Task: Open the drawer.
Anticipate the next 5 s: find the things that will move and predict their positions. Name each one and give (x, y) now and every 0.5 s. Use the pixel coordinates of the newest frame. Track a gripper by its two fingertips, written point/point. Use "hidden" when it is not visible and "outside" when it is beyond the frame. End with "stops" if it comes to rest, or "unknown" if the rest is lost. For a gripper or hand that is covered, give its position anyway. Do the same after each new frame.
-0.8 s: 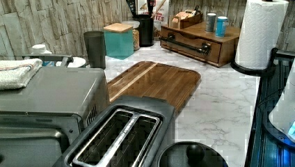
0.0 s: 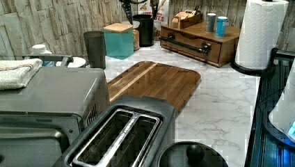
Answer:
black robot gripper: (131, 24)/(153, 18) (134, 24)/(153, 18) (155, 33)/(172, 28) (168, 38)/(184, 34) (169, 41)/(184, 36) (169, 43)/(183, 38) (168, 46)/(182, 40) (169, 50)/(183, 43) (170, 53)/(183, 46) (171, 57)/(184, 50) (168, 58)/(181, 51)

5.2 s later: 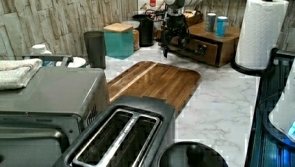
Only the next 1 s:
wooden drawer with black handle: (188, 46) (182, 49) (175, 54)
black robot gripper: (166, 58)/(180, 51) (153, 62)/(168, 55) (138, 66)/(155, 59)

